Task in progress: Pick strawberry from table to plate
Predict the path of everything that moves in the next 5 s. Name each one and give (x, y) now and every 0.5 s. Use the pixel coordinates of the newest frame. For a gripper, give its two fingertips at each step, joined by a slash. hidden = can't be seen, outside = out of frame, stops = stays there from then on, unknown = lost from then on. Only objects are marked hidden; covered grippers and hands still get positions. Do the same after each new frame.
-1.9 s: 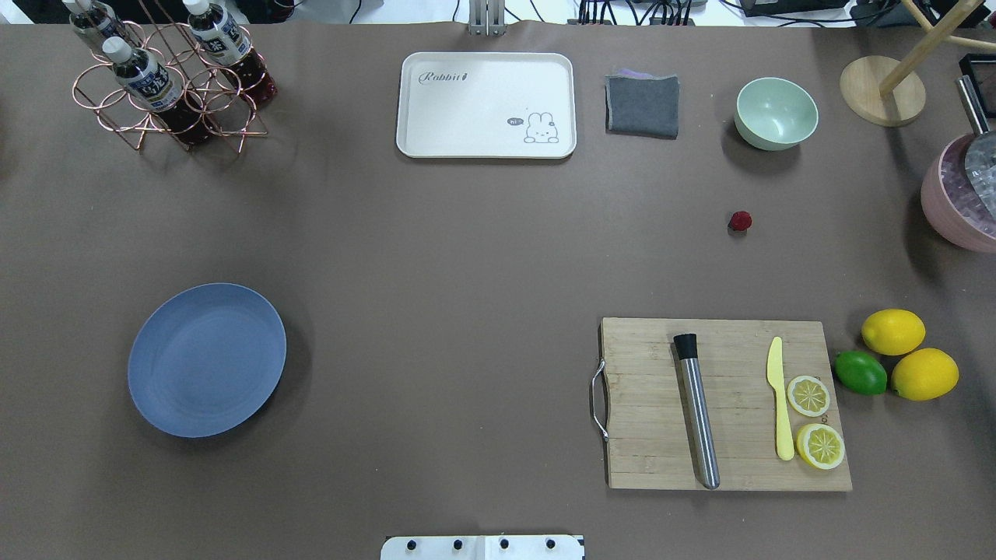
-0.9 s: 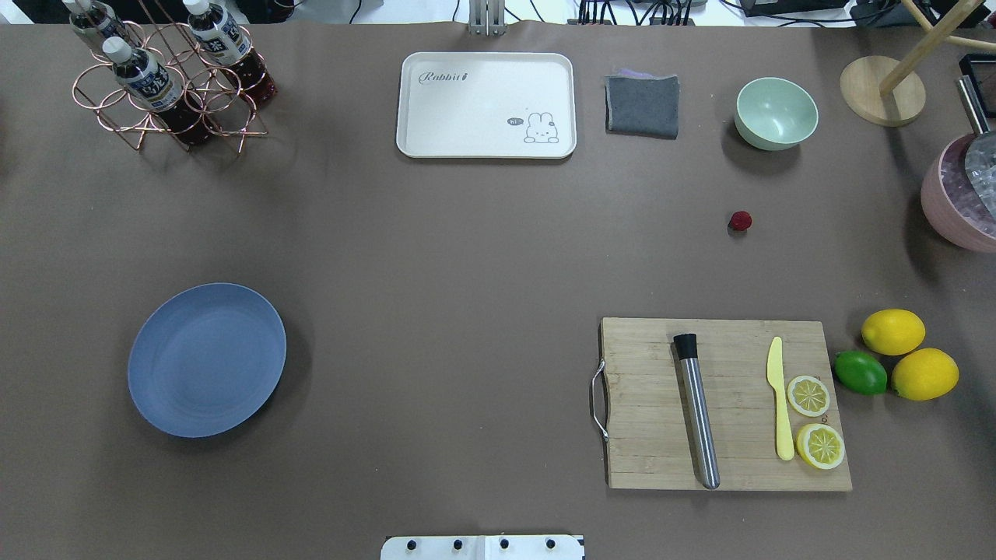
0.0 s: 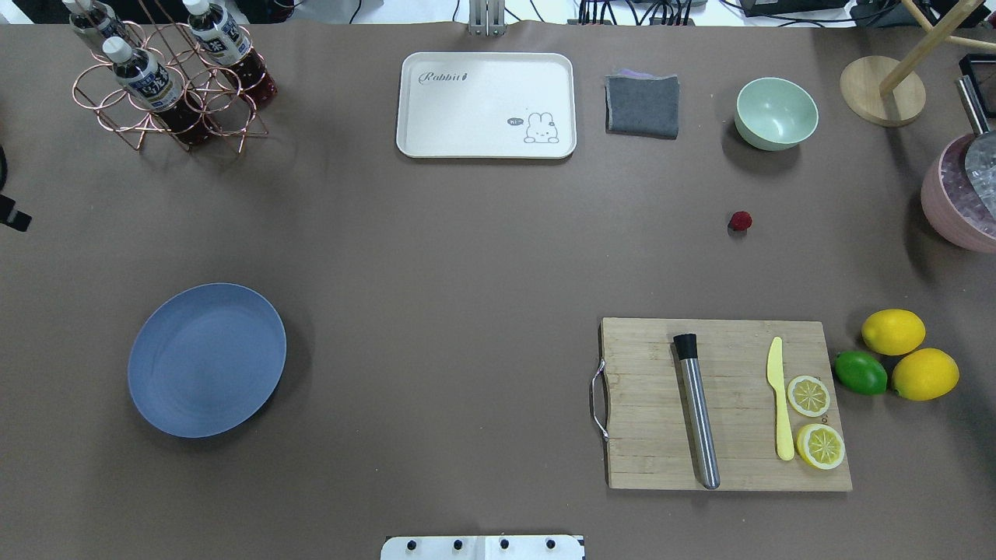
blue plate: (207, 359) (207, 359) (207, 359) (207, 359) (207, 359) (238, 338) (282, 309) (352, 280) (440, 264) (474, 276) (490, 284)
red strawberry: (741, 221) (741, 221) (741, 221) (741, 221) (741, 221) (741, 221) (741, 221) (741, 221) (741, 221) (741, 221) (718, 222)
robot's left gripper: outside/(25, 226) (88, 269)/(141, 273) (137, 304)/(188, 309) (137, 317)/(186, 323) (126, 327)/(169, 334) (147, 335)/(162, 338) (178, 322)/(180, 322) (283, 266)/(285, 265) (371, 272)/(373, 272) (408, 287)/(410, 286) (419, 295)/(422, 294)
robot's right gripper: outside outside (940, 228)/outside (896, 237)/(952, 227) (873, 247)/(928, 236) (870, 250)/(925, 238) (847, 230)/(900, 217) (792, 200)/(844, 187) (740, 203)/(787, 191) (723, 218)/(768, 206) (728, 224)/(752, 217)

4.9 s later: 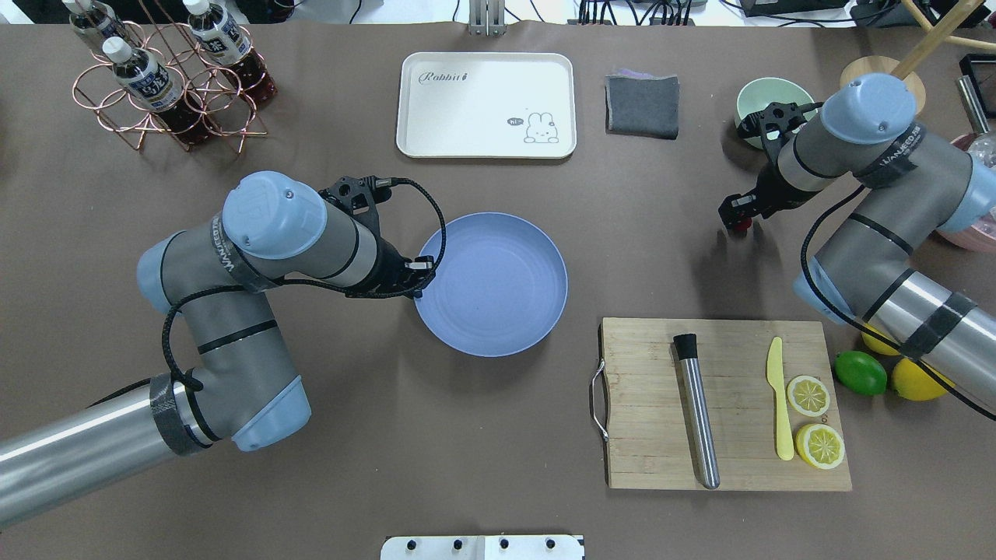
red strawberry: (741, 221) (660, 225) (579, 229) (532, 232) hidden hidden hidden (490, 288) stops
robot's left gripper: (417, 293)/(419, 292) (408, 293)/(429, 287) (352, 253)/(405, 240) (304, 208)/(357, 197) (274, 192)/(328, 180) (246, 187)/(301, 173) (225, 173)/(280, 159) (101, 106)/(162, 101) outside outside outside
robot's right gripper: (724, 224)/(759, 214) (720, 215)/(737, 211) (612, 204)/(631, 202) (479, 255)/(500, 254) (465, 279)/(486, 277) (475, 287)/(495, 284) (474, 278)/(517, 274) (574, 185)/(634, 184) (823, 99)/(886, 99) outside outside

